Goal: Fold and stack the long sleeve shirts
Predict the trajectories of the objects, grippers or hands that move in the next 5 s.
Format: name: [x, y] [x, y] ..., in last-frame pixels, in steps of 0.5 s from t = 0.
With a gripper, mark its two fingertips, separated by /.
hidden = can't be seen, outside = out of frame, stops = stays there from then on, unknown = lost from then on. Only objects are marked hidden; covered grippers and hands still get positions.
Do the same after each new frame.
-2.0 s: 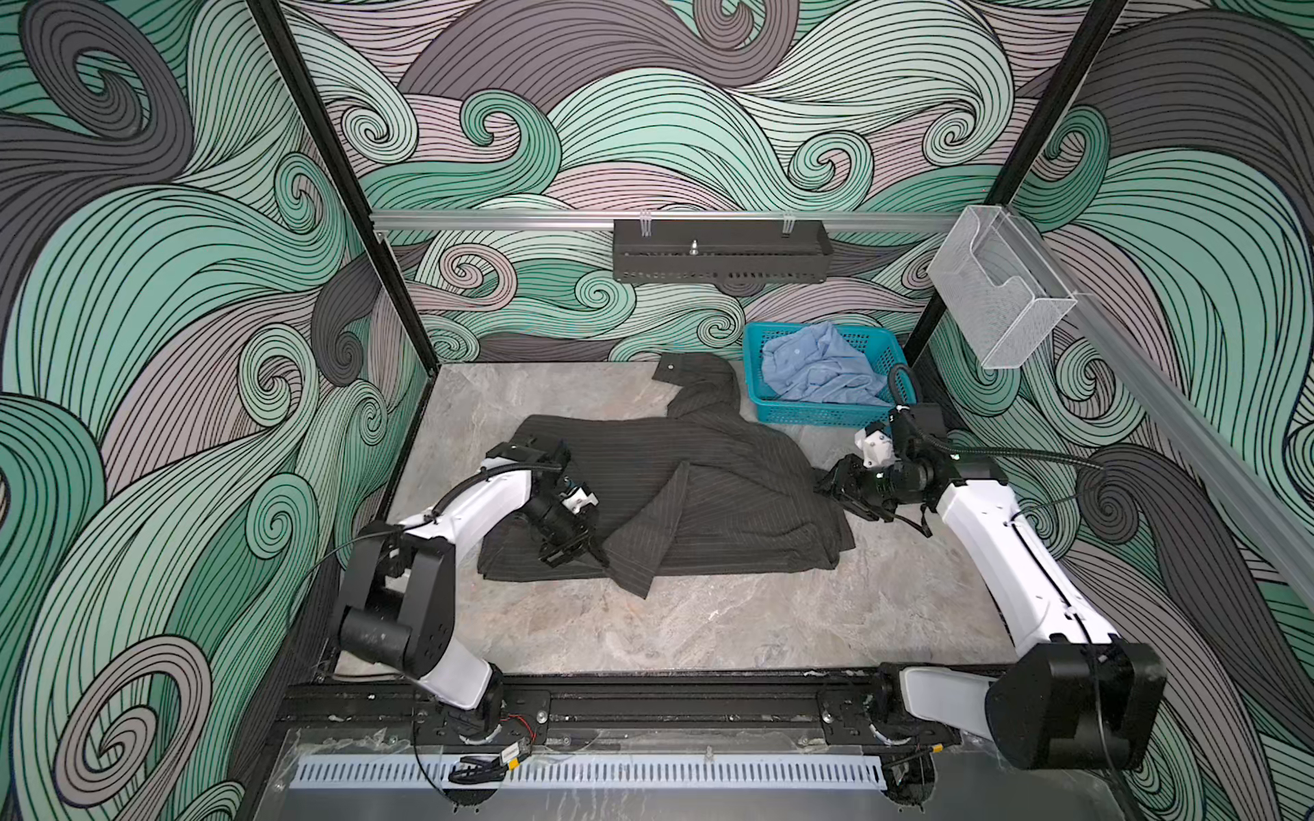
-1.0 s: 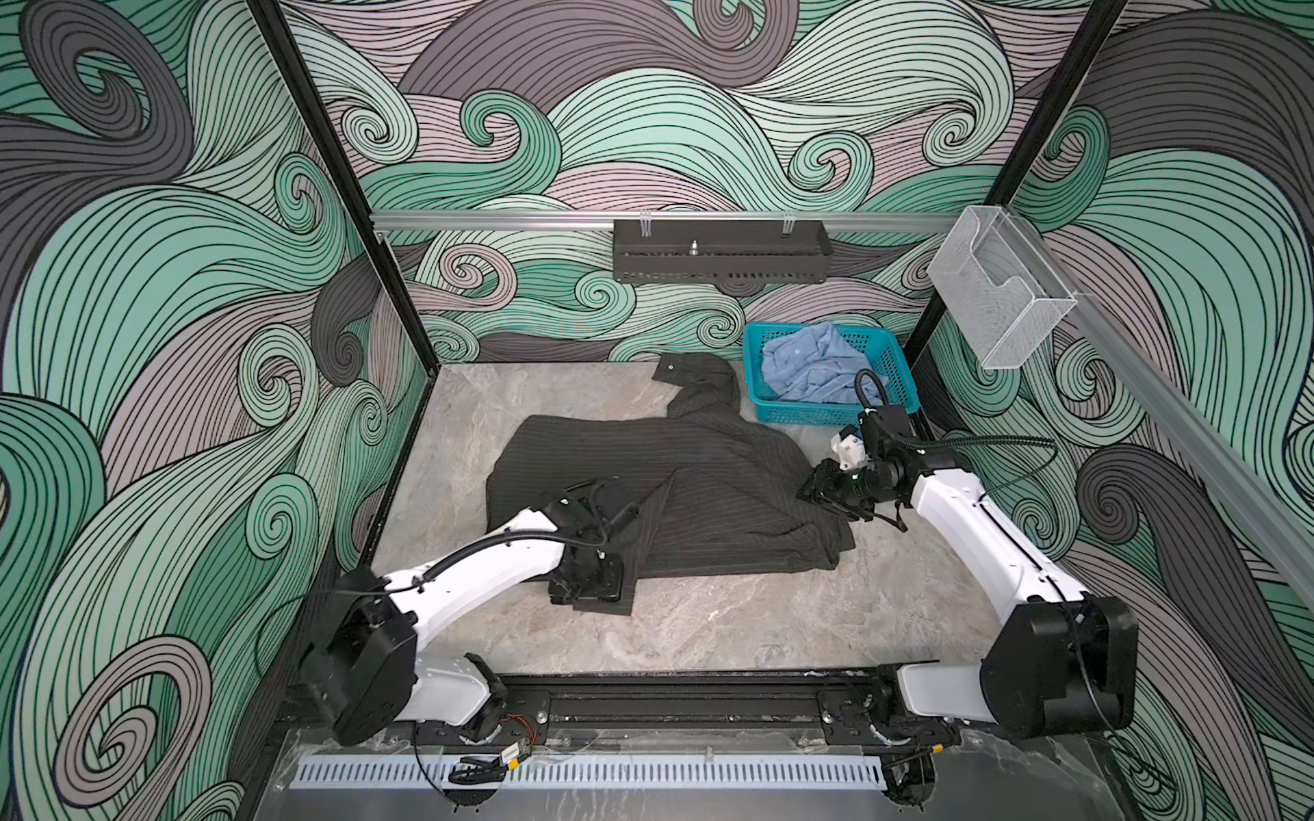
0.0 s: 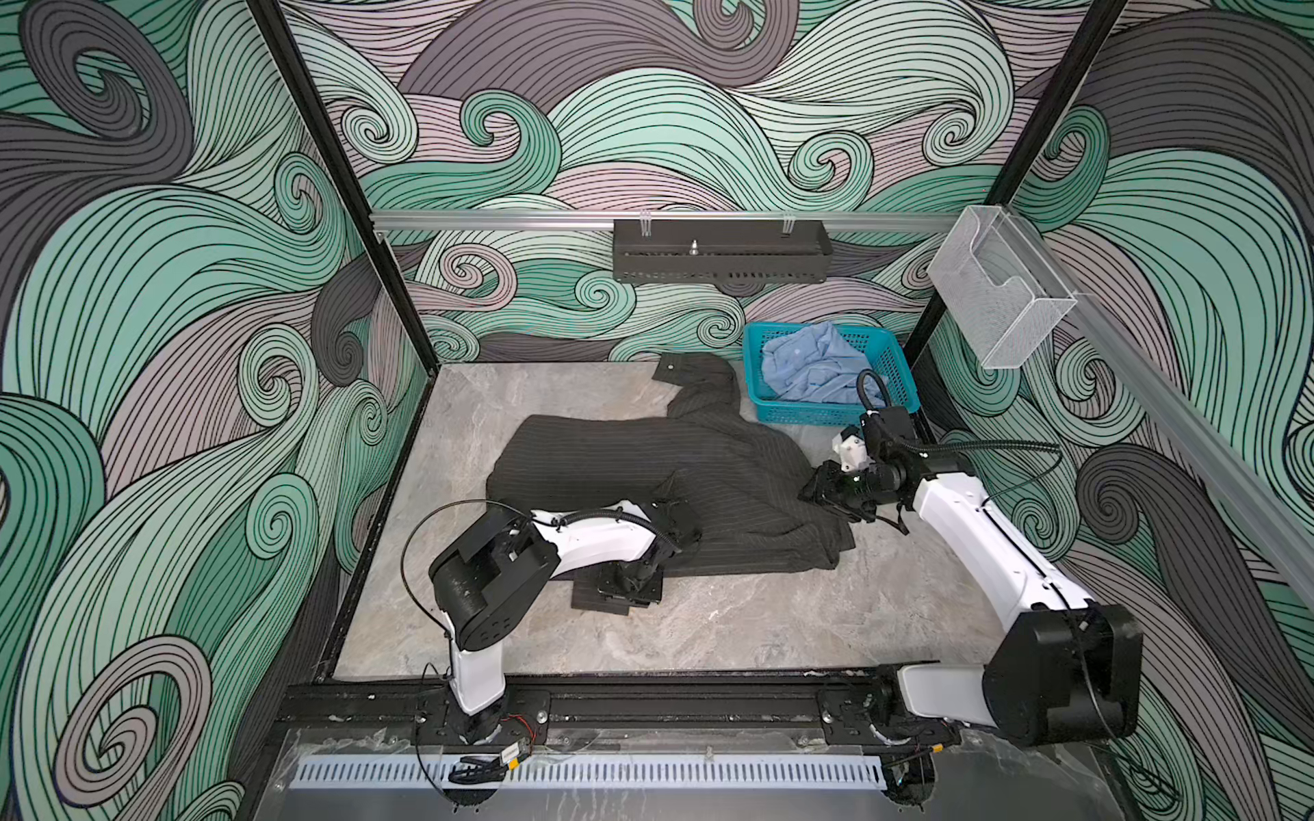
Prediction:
robot's left gripper: [613, 602]/[627, 605] [604, 540]/[604, 540] [539, 556]/[539, 556] [517, 536]/[518, 536] [522, 516]/[523, 516] [545, 471]/[546, 470] [570, 421]/[570, 421] [596, 379]/[596, 379] [600, 366]/[600, 366] [590, 400]/[590, 400] [546, 457]/[546, 457]
robot's right gripper: [799, 496]/[816, 505] [791, 493]/[808, 500] [770, 500]/[788, 505] [771, 515]/[794, 520] [786, 522]/[809, 532] [769, 544]/[787, 569] [784, 520]/[800, 546] [773, 554]/[792, 580] [766, 554]/[769, 558] [786, 529]/[787, 531] [794, 538]/[796, 542]

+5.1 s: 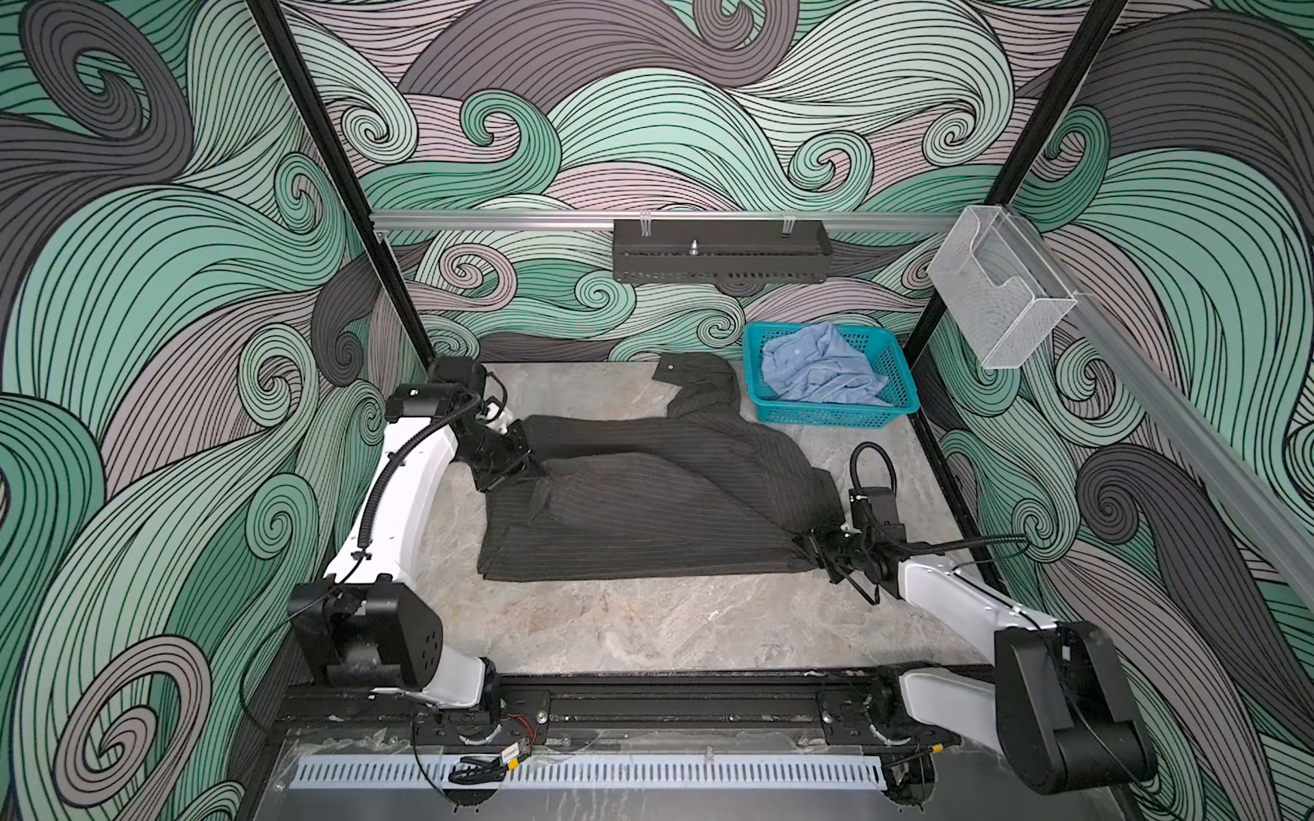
dark pinstriped long sleeve shirt: [663, 488] [663, 488] [663, 488] [664, 488] [667, 493] [676, 510] [681, 520] [678, 530] [672, 544] stops
robot's left gripper: [544, 475]/[545, 474] [523, 526]/[523, 525] [503, 529]/[520, 519] [488, 506]/[520, 491] [536, 551]/[560, 540] [524, 595]/[552, 581] [546, 508]/[570, 492] [534, 570]/[556, 548] [516, 525]/[541, 502] [494, 481]/[521, 465] [498, 487]/[514, 480]
robot's right gripper: [795, 539]/[796, 542] [795, 547]/[796, 548] [795, 551]/[795, 551] [791, 510]/[806, 526] [742, 522]/[757, 532] [770, 580]/[788, 593] [774, 499]/[795, 512] [774, 518]/[795, 530] [783, 545]/[804, 556] [774, 448]/[797, 454] [749, 434]/[772, 439]

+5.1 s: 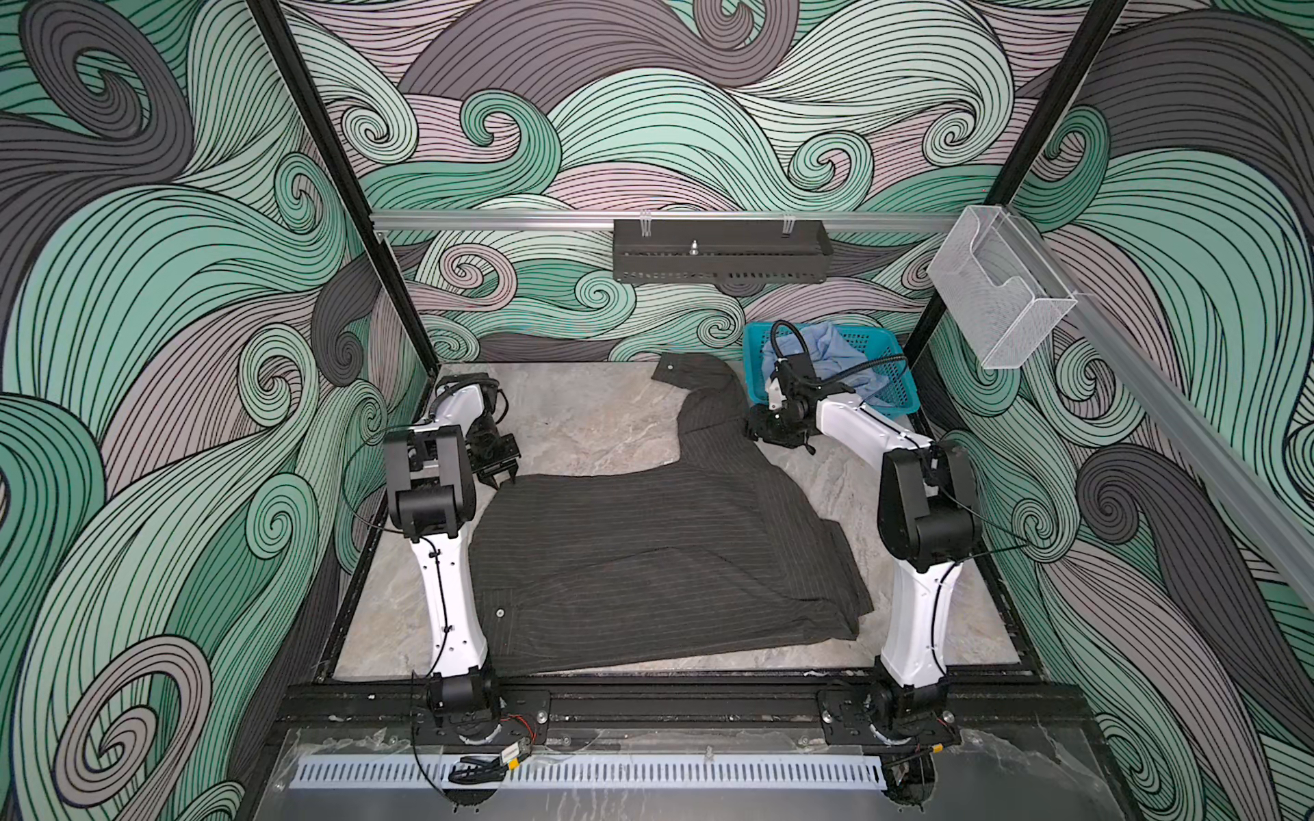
robot's left gripper: [500, 490]/[515, 484] [509, 486]/[510, 486] [510, 481]/[510, 481] [510, 479]/[511, 479] [510, 477]/[511, 477] [511, 471]/[512, 471] [511, 470]/[511, 470] [511, 468]/[512, 468] [515, 448]/[515, 448] [506, 480]/[506, 480] [494, 523]/[494, 523]
robot's right gripper: [746, 432]/[769, 437] [736, 431]/[759, 436] [726, 423]/[752, 428] [743, 430]/[769, 437] [740, 430]/[767, 437] [720, 416]/[749, 424] [727, 417]/[738, 420] [739, 427]/[740, 427] [755, 410]/[755, 410] [766, 469]/[766, 469] [787, 523]/[788, 523]

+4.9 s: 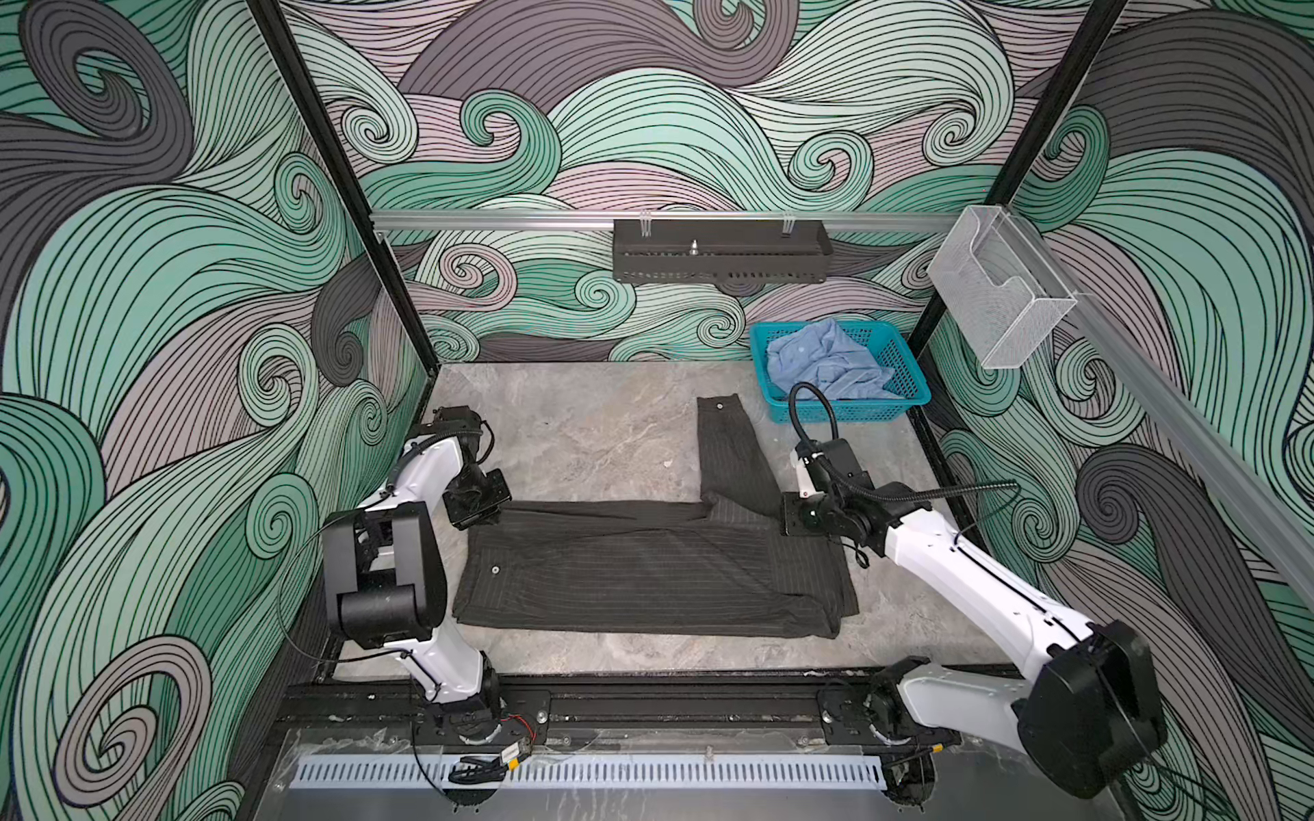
robot's left gripper: [495, 521]/[495, 521] [492, 527]/[495, 526] [479, 514]/[502, 498] [518, 558]/[538, 542] [506, 556]/[527, 534] [522, 515]/[542, 497] [558, 493]/[582, 486] [570, 516]/[594, 514] [597, 529]/[623, 532] [696, 562]/[718, 570] [725, 558]/[740, 563]
robot's right gripper: [785, 515]/[786, 515] [786, 543]/[787, 543] [776, 548]/[794, 547] [765, 502]/[793, 502] [745, 456]/[778, 458] [740, 447]/[743, 447] [682, 505]/[682, 505] [723, 609]/[722, 609] [754, 596]/[767, 565] [777, 522]/[801, 512] [807, 498]/[829, 494]

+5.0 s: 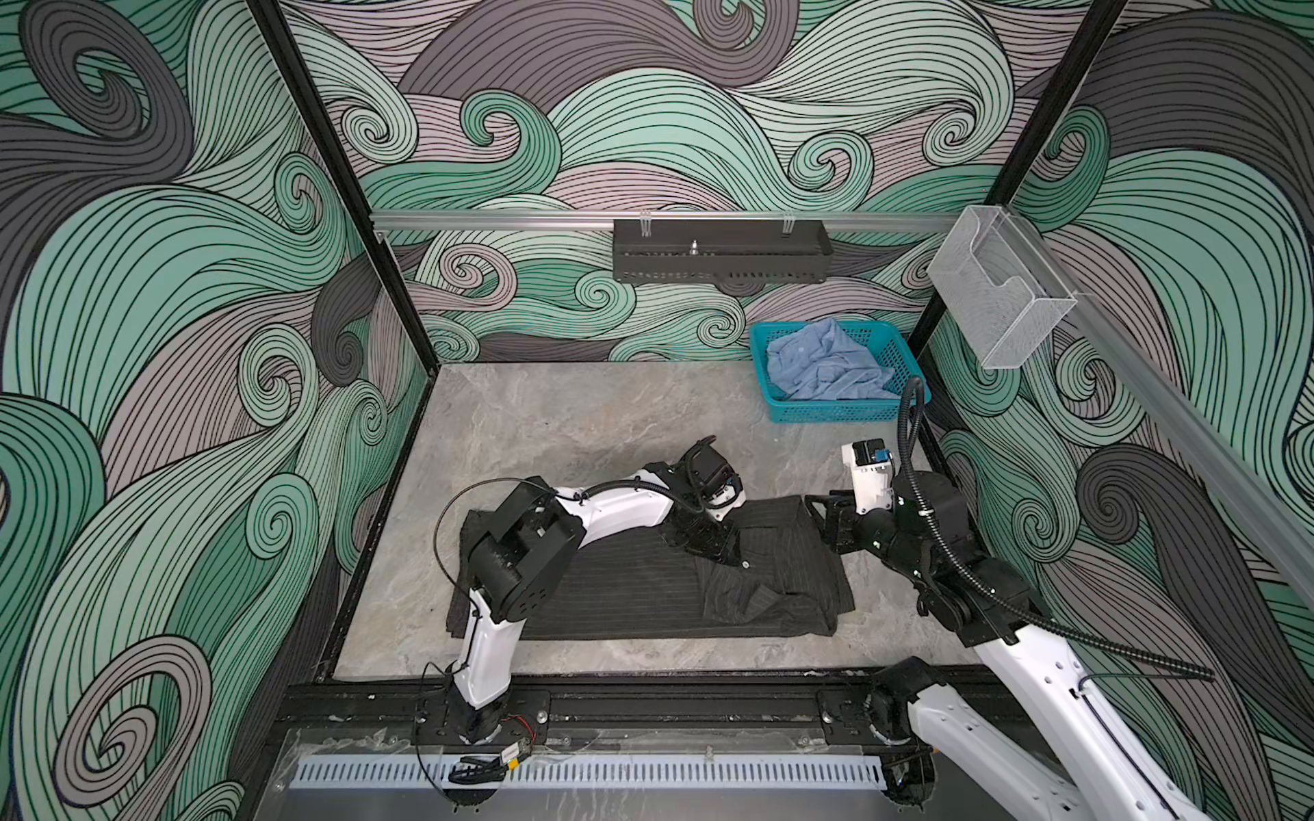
dark pinstriped long sleeve shirt: [655, 571] [655, 571] [655, 571] [655, 570] [654, 570] [653, 569] [653, 569] [653, 572] [653, 573] [676, 561] [695, 556]
robot's left gripper: [723, 558]/[740, 564] [739, 557]/[740, 557] [633, 527]/[633, 527] [577, 545]/[577, 545] [565, 472]/[565, 472] [504, 497]/[505, 497] [459, 530]/[460, 530] [507, 526]/[508, 526] [507, 544]/[513, 540] [525, 557]/[529, 554] [531, 567]/[562, 543]
robot's right gripper: [806, 498]/[829, 494] [811, 496]/[834, 493] [789, 493]/[812, 496] [768, 498]/[789, 503] [763, 510]/[778, 513] [757, 517]/[770, 520] [760, 488]/[784, 493] [752, 486]/[775, 491] [742, 531]/[753, 533] [761, 525]/[772, 528] [789, 520]/[801, 524]

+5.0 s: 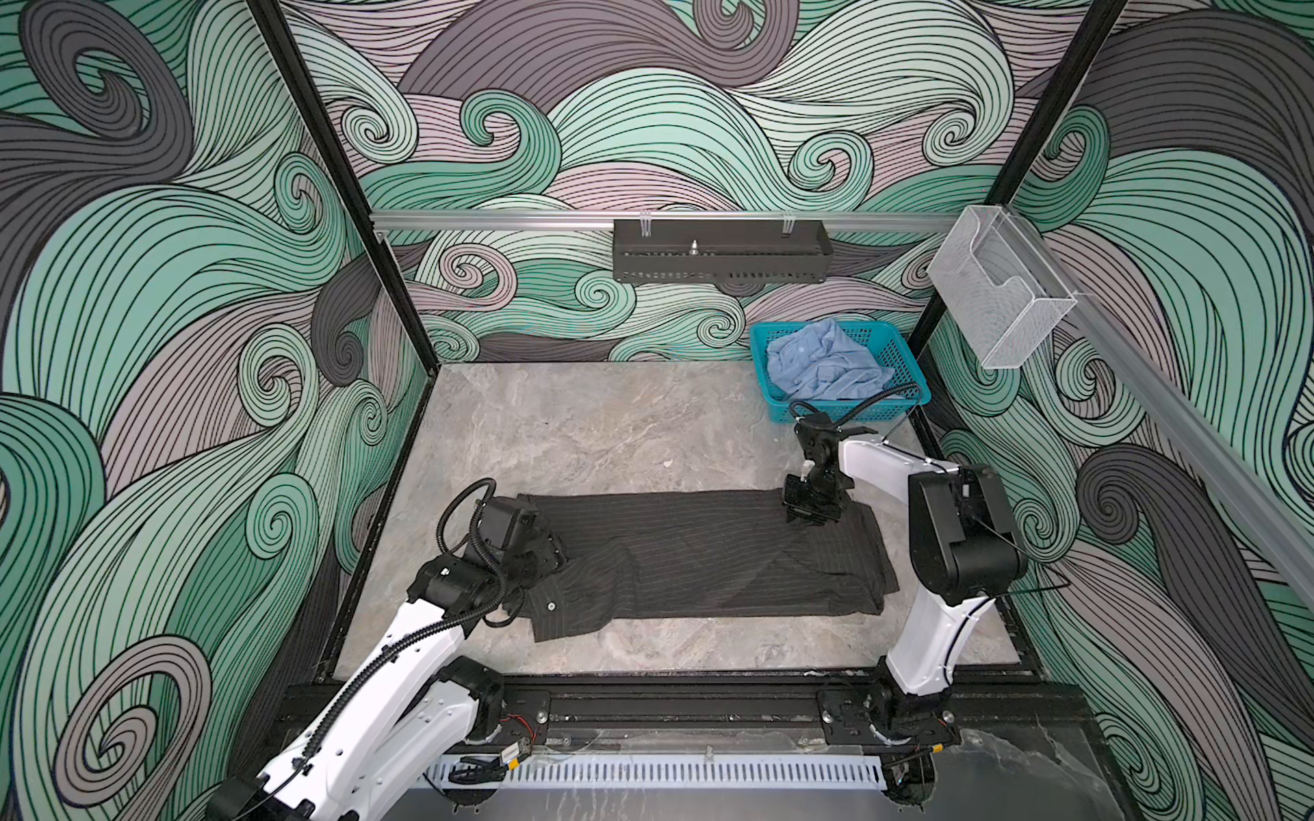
dark pinstriped long sleeve shirt: [696, 556] [696, 556] [696, 556] [696, 556] [697, 556] [697, 555] [698, 554] [698, 554] [688, 556] [647, 559] [647, 544]
robot's left gripper: [532, 569]/[562, 545] [527, 616]/[552, 597] [542, 604]/[553, 595] [550, 606]/[562, 596] [557, 554]/[557, 554] [534, 518]/[535, 518] [524, 527]/[541, 519] [560, 489]/[585, 482] [562, 542]/[585, 532] [559, 606]/[580, 588] [576, 610]/[595, 591]
robot's right gripper: [789, 520]/[801, 524] [789, 520]/[800, 524] [789, 520]/[800, 523] [790, 520]/[799, 523] [789, 521]/[799, 524] [791, 521]/[800, 524] [788, 519]/[800, 523] [794, 517]/[818, 533] [792, 549]/[813, 577] [725, 486]/[741, 505] [682, 447]/[702, 459]

